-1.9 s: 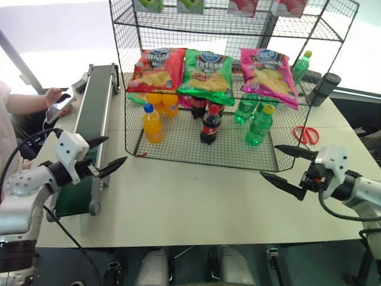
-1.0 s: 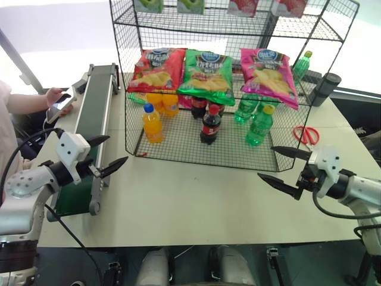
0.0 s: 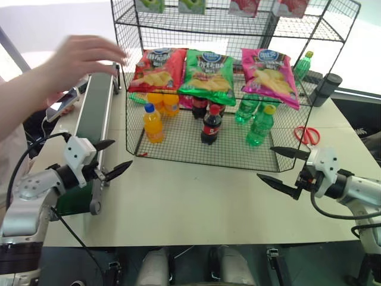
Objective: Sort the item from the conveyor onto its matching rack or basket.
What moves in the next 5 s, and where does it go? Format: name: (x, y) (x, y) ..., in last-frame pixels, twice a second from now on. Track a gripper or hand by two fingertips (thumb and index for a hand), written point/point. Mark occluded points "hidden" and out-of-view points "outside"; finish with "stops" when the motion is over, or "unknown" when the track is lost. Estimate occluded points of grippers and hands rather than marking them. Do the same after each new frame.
pink chip bag: (268, 76) (268, 76) (271, 76) (135, 66) (65, 62) (64, 12) (97, 77) (98, 82) (96, 90) (95, 101) (92, 112)
left gripper: (115, 141)/(133, 160) (119, 141)/(137, 161) (120, 139)/(138, 158) (124, 138)/(142, 158) (125, 142)/(142, 162) (124, 140)/(141, 160) (123, 140)/(141, 160) (116, 145)/(135, 164) (92, 146)/(114, 166) (60, 146)/(85, 167) (57, 138)/(81, 159)
right gripper: (270, 148)/(256, 173) (270, 148)/(257, 174) (267, 147)/(254, 173) (267, 150)/(255, 176) (267, 150)/(255, 175) (265, 149)/(253, 175) (264, 148)/(252, 174) (256, 148)/(245, 174) (231, 145)/(223, 172) (213, 147)/(209, 177) (210, 145)/(206, 175)
hand on the right: (118, 73)/(127, 56) (245, 61)/(257, 48) (260, 69)/(268, 61) (139, 33)/(129, 20) (73, 39)/(62, 25) (66, 17)/(64, 7) (114, 82)/(119, 73) (99, 91)/(105, 87) (30, 148)/(36, 152) (13, 182)/(18, 187) outside

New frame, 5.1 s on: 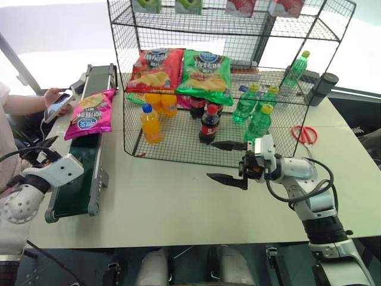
pink chip bag: (91, 114) (88, 127) (85, 135) (82, 141) (86, 144) (112, 145) (159, 137) (165, 132) (189, 125) (270, 74) (280, 72)
left gripper: (58, 136)/(82, 157) (64, 135)/(85, 156) (73, 140)/(85, 151) (81, 144)/(84, 145) (80, 138)/(83, 140) (100, 132)/(103, 133) (141, 122)/(144, 124) (144, 116)/(146, 117) (150, 124)/(153, 129) (163, 127)/(172, 142) (171, 122)/(183, 139)
right gripper: (210, 144)/(206, 174) (211, 143)/(206, 173) (213, 142)/(207, 172) (214, 141)/(208, 171) (214, 143)/(209, 171) (213, 147)/(210, 170) (208, 150)/(205, 166) (204, 164)/(203, 178) (213, 159)/(211, 162) (275, 117)/(273, 119) (303, 86)/(301, 89)

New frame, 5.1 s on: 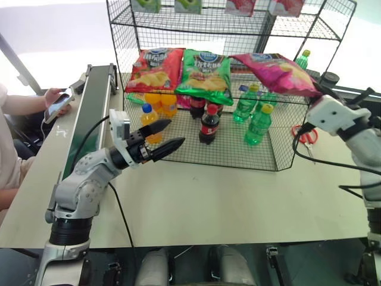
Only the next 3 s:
pink chip bag: (278, 74) (276, 68) (270, 71) (262, 75) (263, 76) (263, 73) (265, 73)
left gripper: (172, 120)/(185, 138) (172, 109)/(190, 127) (174, 110)/(192, 129) (175, 114)/(194, 133) (178, 116)/(197, 136) stops
right gripper: (307, 80)/(305, 83) (302, 75)/(301, 79) (295, 79)/(288, 86) (285, 86)/(271, 97) (280, 89)/(261, 98) (272, 93)/(267, 98) (276, 90)/(268, 99)

